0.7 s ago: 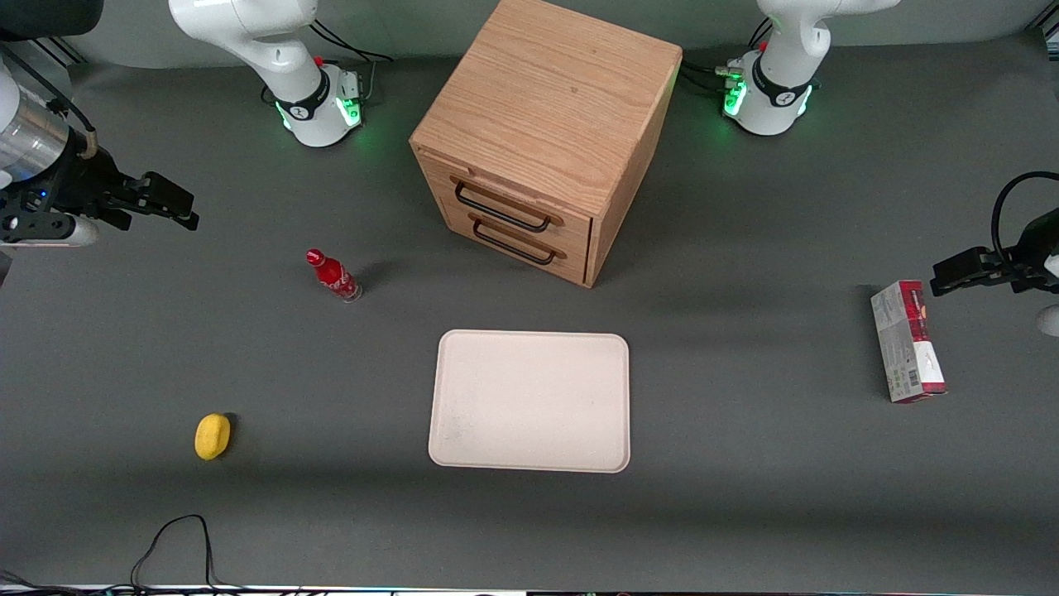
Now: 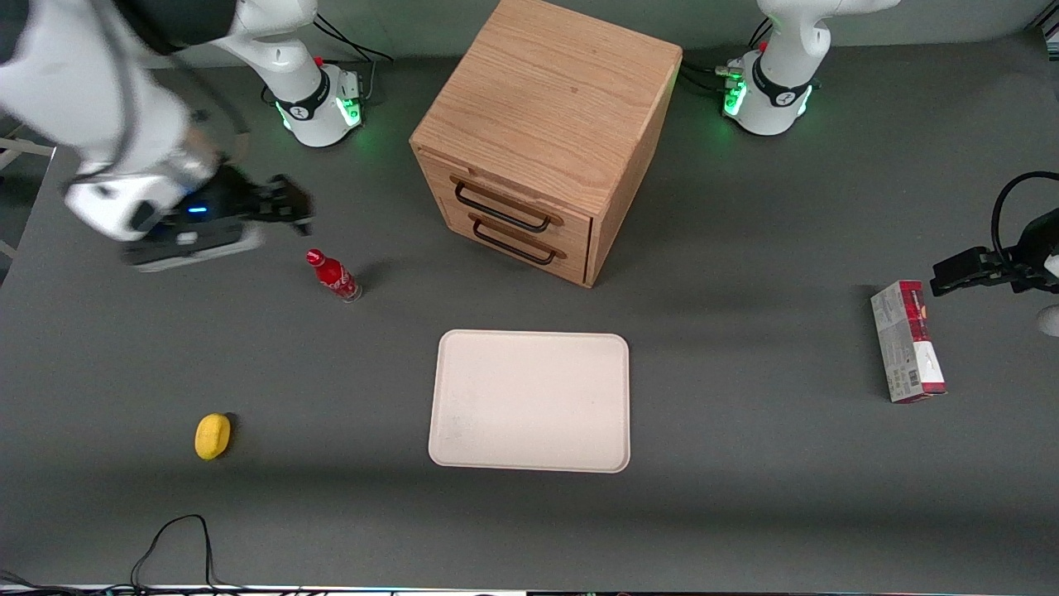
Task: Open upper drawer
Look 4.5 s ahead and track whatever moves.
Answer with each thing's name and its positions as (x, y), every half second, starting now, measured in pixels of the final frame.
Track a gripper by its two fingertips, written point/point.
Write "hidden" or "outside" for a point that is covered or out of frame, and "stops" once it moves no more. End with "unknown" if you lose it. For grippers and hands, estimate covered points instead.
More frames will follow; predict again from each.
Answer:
upper wooden drawer: (533, 147) (533, 147) (533, 147) (533, 147) (530, 152) (508, 195) (484, 239) (475, 260) stops
left gripper: (308, 227)/(306, 204) (413, 182)/(400, 165) (483, 163)/(465, 150) (492, 189)/(480, 175) (496, 217)/(490, 202) (469, 257)/(460, 242) (426, 300)/(418, 287) (395, 318)/(382, 303) (324, 320)/(303, 299) (213, 272)/(204, 247)

